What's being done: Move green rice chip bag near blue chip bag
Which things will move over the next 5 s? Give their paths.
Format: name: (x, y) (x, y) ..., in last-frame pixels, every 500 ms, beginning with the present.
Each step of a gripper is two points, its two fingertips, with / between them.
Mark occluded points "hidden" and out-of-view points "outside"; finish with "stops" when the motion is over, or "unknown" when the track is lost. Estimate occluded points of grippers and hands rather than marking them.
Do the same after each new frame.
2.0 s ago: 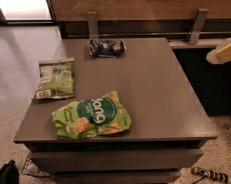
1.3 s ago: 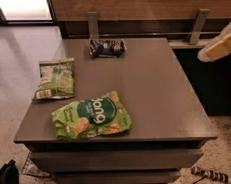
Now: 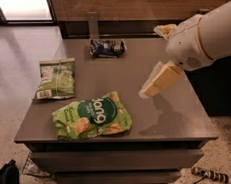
green rice chip bag: (92, 116) (92, 116) (92, 116) (92, 116) (92, 116) (91, 117) (90, 119) (88, 120) (87, 120) stops
robot gripper with yellow fingers: (143, 95)/(156, 30) (138, 96)/(148, 32) (135, 96)/(144, 34) (118, 108)/(121, 51) (102, 120)/(103, 66) (88, 132)/(90, 81) (78, 144)/(81, 100) (77, 141)/(80, 102) (77, 139)/(80, 105) (77, 136)/(80, 109) (77, 135)/(80, 110)

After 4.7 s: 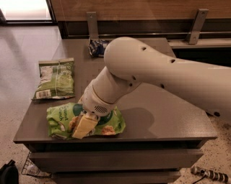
green rice chip bag: (86, 120) (86, 120) (86, 120) (89, 115) (93, 110) (98, 102) (105, 90) (112, 77) (126, 54) (136, 45) (146, 36)
robot gripper with yellow fingers: (77, 135)/(80, 110) (77, 135)/(80, 110) (77, 135)/(80, 110) (80, 129)/(84, 105) (84, 123)/(87, 99) (88, 115)/(92, 92) (94, 102)/(98, 79) (100, 89)/(104, 66) (113, 65)/(117, 43) (123, 55)/(126, 35) (133, 45)/(136, 27)

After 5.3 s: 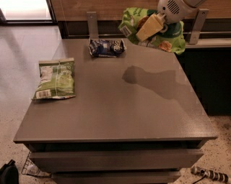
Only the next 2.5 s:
green rice chip bag: (152, 31) (156, 29) (161, 29) (163, 30) (160, 32) (156, 34)
robot gripper with yellow fingers: (140, 38)/(143, 22) (142, 35)/(145, 20) (147, 33)/(151, 20) (149, 33)/(153, 21) (146, 35)/(150, 23) (143, 37)/(147, 25)

